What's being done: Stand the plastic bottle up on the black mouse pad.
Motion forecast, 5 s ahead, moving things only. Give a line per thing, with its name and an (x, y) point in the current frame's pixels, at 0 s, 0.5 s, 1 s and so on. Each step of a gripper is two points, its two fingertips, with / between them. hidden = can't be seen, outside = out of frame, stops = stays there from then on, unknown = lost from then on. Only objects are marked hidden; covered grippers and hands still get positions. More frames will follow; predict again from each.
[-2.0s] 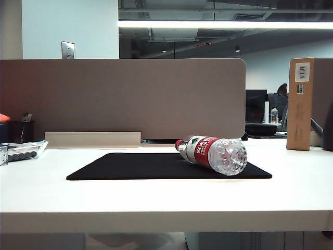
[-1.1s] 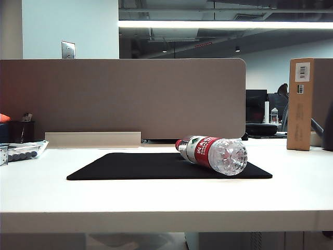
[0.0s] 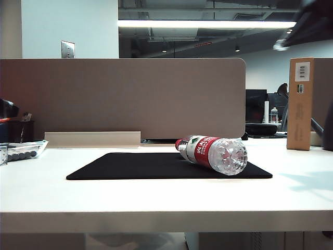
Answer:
clear plastic bottle with red cap and label: (211, 155) (211, 155) (211, 155) (213, 155) (222, 155) (231, 154) (202, 130) (149, 89) (134, 79) (137, 92) (140, 105)
robot's right gripper: (282, 41)/(283, 42) (211, 100)/(219, 103) (186, 128)/(201, 134) (182, 142)/(203, 148) (196, 155)/(227, 158) (205, 160)/(220, 162) (187, 136)/(200, 139) (129, 71)/(138, 77) (123, 48)/(132, 55) (129, 73)/(138, 78) (130, 90)/(139, 91)

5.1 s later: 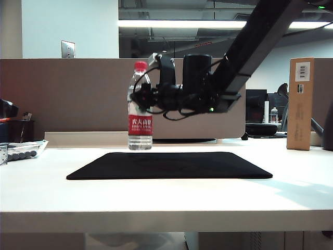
clear plastic bottle with red cap and label: (140, 107) (140, 112) stops
robot's left gripper: (23, 114)/(23, 114) (23, 114)/(23, 114) (23, 114)/(23, 114) (23, 114)/(23, 114) (23, 114)/(23, 114) (23, 114)/(23, 114) (15, 116)/(15, 116) outside outside outside outside
robot's right gripper: (130, 93)/(139, 94) (129, 100)/(139, 100) (128, 102)/(138, 102) (126, 102)/(136, 102) (118, 94)/(142, 95) (130, 28)/(153, 33) outside outside outside outside outside

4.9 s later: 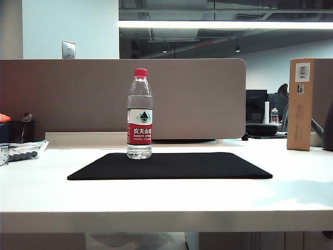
robot's right gripper: outside (253, 6)/(254, 7) (256, 12)/(257, 12) (257, 18)/(258, 18) outside outside outside outside outside stops

